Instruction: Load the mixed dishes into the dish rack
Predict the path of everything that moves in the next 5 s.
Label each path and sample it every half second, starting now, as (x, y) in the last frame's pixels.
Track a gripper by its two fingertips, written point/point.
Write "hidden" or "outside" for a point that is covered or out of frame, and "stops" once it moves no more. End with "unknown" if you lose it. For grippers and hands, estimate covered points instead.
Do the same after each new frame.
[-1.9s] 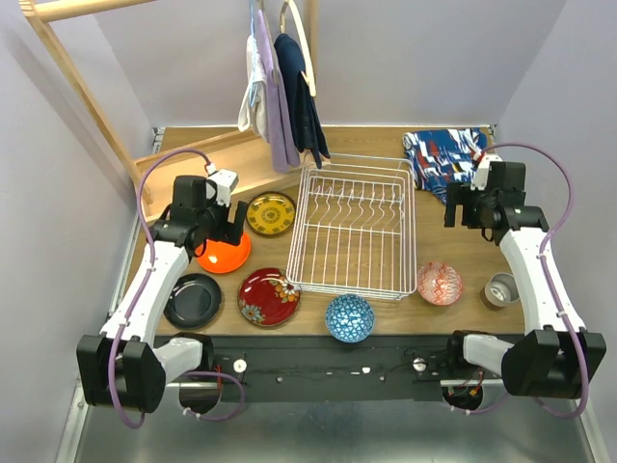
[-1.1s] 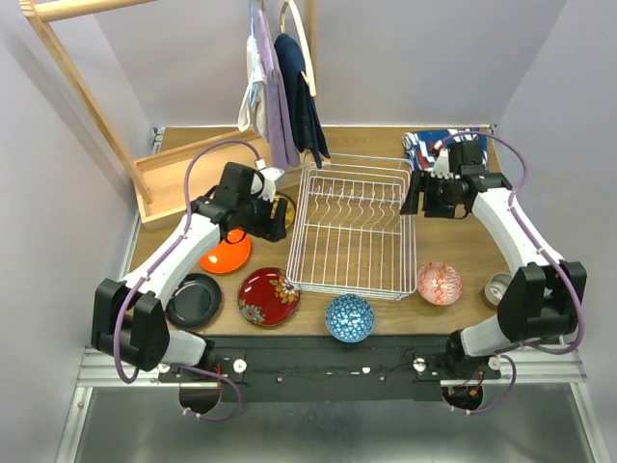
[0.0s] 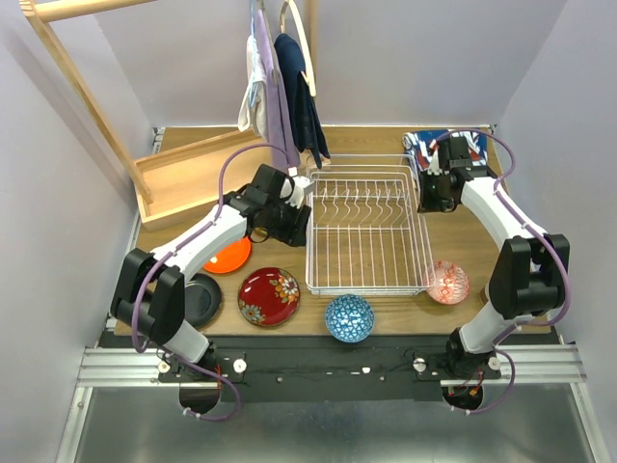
cream cup with brown band: (500, 291) (500, 291) (500, 291) (500, 291) (500, 291) (501, 279) (497, 228) (446, 196) (414, 182) (409, 193) (404, 203)
robot's left gripper: (292, 235)/(306, 243) (284, 227)/(305, 239) (282, 235)/(302, 250) (288, 226)/(307, 242) (295, 212)/(314, 228) (309, 205)/(328, 221) (329, 208)/(348, 225) (365, 200)/(379, 206) (376, 205)/(390, 206) (381, 201)/(394, 202) (387, 201)/(398, 203)
robot's right gripper: (420, 210)/(420, 210) (418, 200)/(439, 200) (473, 247)/(497, 245) (482, 281)/(499, 279) (486, 285)/(497, 284) (487, 293)/(487, 293) (504, 213)/(504, 213) (438, 181)/(438, 181) (427, 189)/(427, 189) (421, 205)/(421, 205) (414, 209)/(414, 209)

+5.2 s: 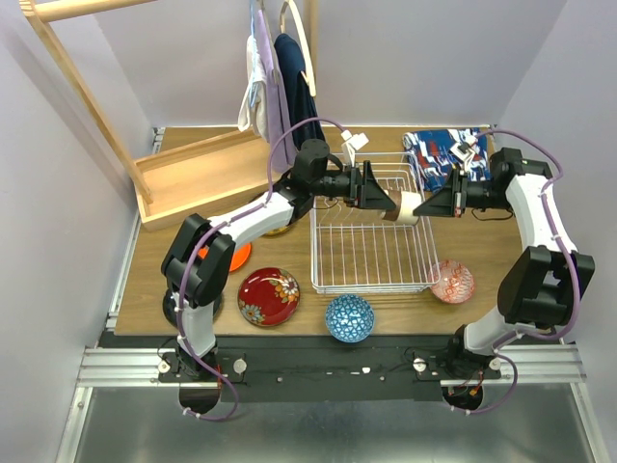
cream cup with brown band: (401, 207) (395, 188) (388, 166) (373, 164) (363, 177) hidden hidden hidden hidden hidden (368, 177)
robot's left gripper: (386, 203)/(396, 205) (385, 194)/(396, 199) (371, 158)/(386, 172) (350, 154)/(365, 171) (346, 164)/(358, 182) (351, 164)/(358, 186) (356, 159)/(363, 187) (363, 160)/(370, 187) (358, 157)/(366, 181) (358, 163)/(365, 184) (359, 163)/(368, 181)
robot's right gripper: (413, 210)/(413, 210) (414, 214)/(416, 214) (422, 229)/(430, 224) (419, 234)/(428, 230) stops

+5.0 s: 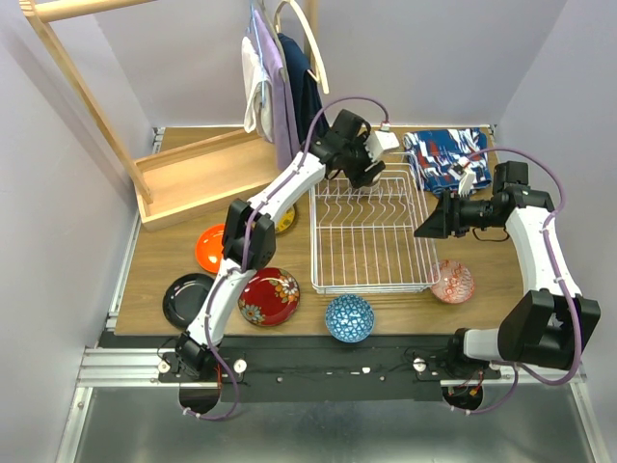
cream cup with brown band: (368, 177) (372, 176) (375, 177) (376, 177) (373, 177) (369, 176) (360, 176) (355, 177) (357, 177) hidden hidden
robot's left gripper: (359, 163)/(368, 180) (355, 162)/(366, 175) (359, 169)/(370, 183) (363, 166)/(374, 180) (355, 170)/(366, 184) (350, 169)/(360, 184) (356, 164)/(366, 179) (360, 165)/(368, 176) (346, 166)/(358, 189) (351, 162)/(361, 186) (351, 166)/(358, 184)

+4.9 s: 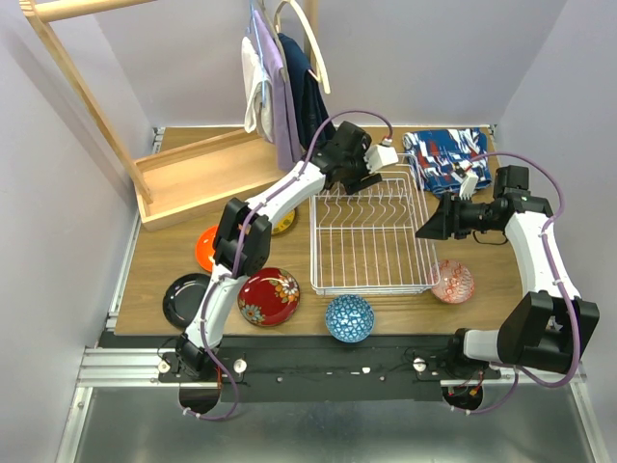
robot's left gripper: (352, 164)/(359, 185) (357, 159)/(366, 177) (367, 159)/(375, 177) (365, 166)/(373, 183) (370, 167)/(378, 185) (371, 167)/(380, 184) (360, 169)/(371, 182) (355, 164)/(372, 181) (336, 167)/(354, 188) (299, 234)/(313, 261) (263, 254)/(280, 276)
robot's right gripper: (417, 233)/(427, 232) (417, 233)/(428, 232) (419, 233)/(430, 232) (419, 233)/(430, 233) (420, 233)/(432, 233) (421, 233)/(432, 233) (421, 233)/(432, 233) (421, 232)/(432, 233) (421, 234)/(433, 233) (425, 236)/(437, 234) (452, 257)/(469, 256)

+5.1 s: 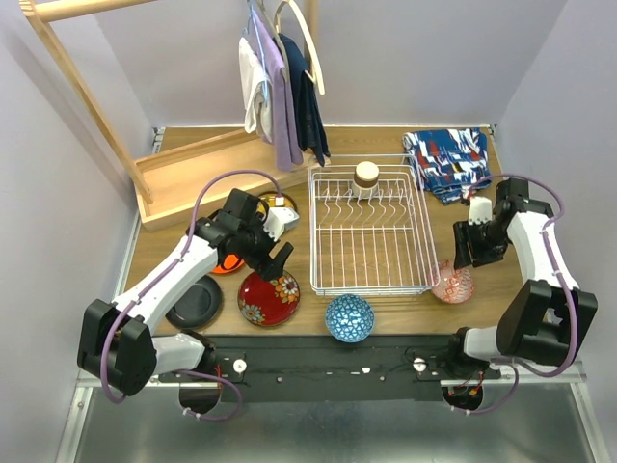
bowl with red patterned inside and blue zigzag outside: (451, 282) (451, 282) (451, 282) (452, 282) (452, 282) (454, 280) (429, 258) (399, 234) (368, 212) (363, 236) (361, 249)
robot's left gripper: (264, 252)/(281, 273) (267, 236)/(286, 257) (269, 228)/(288, 249) (271, 219)/(291, 240) (275, 214)/(294, 235) (276, 214)/(296, 234) (280, 209)/(300, 228) (284, 225)/(303, 242) stops
robot's right gripper: (456, 267)/(473, 265) (462, 269)/(476, 262) (457, 313)/(461, 296) (452, 307)/(453, 301) (451, 308)/(452, 300) (455, 298)/(455, 298) (479, 254)/(479, 254) (445, 186)/(445, 186) (379, 207)/(379, 207) (370, 232)/(370, 232) (369, 243)/(369, 243)

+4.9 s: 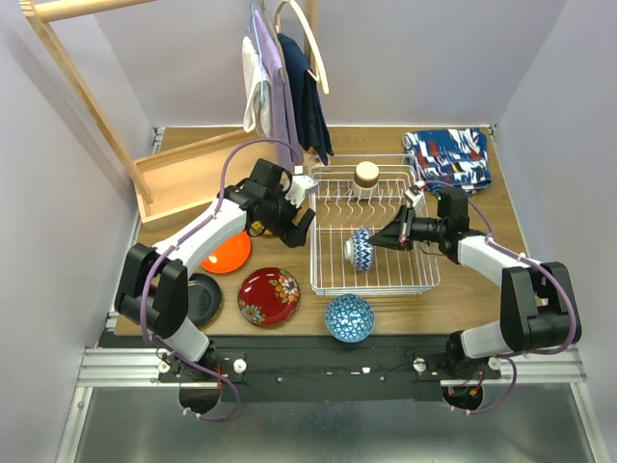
bowl with red patterned inside and blue zigzag outside: (360, 250) (368, 248) (397, 252) stops
bowl with blue patterned inside and red-white outside: (349, 318) (349, 318) (349, 318) (349, 318) (349, 318) (349, 318) (348, 311) (345, 282) (336, 253) (331, 229) (331, 240)
robot's left gripper: (285, 224)/(304, 242) (288, 218)/(307, 236) (283, 211)/(303, 231) (277, 202)/(299, 222) (272, 196)/(295, 216) (263, 190)/(288, 210) (261, 190)/(286, 210) (265, 191)/(289, 210) (267, 198)/(292, 213) (264, 182)/(288, 201) (261, 196)/(285, 215)
robot's right gripper: (368, 241)/(368, 241) (382, 232)/(387, 233) (401, 227)/(409, 224) (373, 280)/(371, 264) (369, 317)/(359, 302) (376, 335)/(365, 325) (367, 328)/(367, 328) (362, 305)/(362, 305) (341, 270)/(341, 270) (331, 224)/(331, 224) (336, 233)/(336, 233)

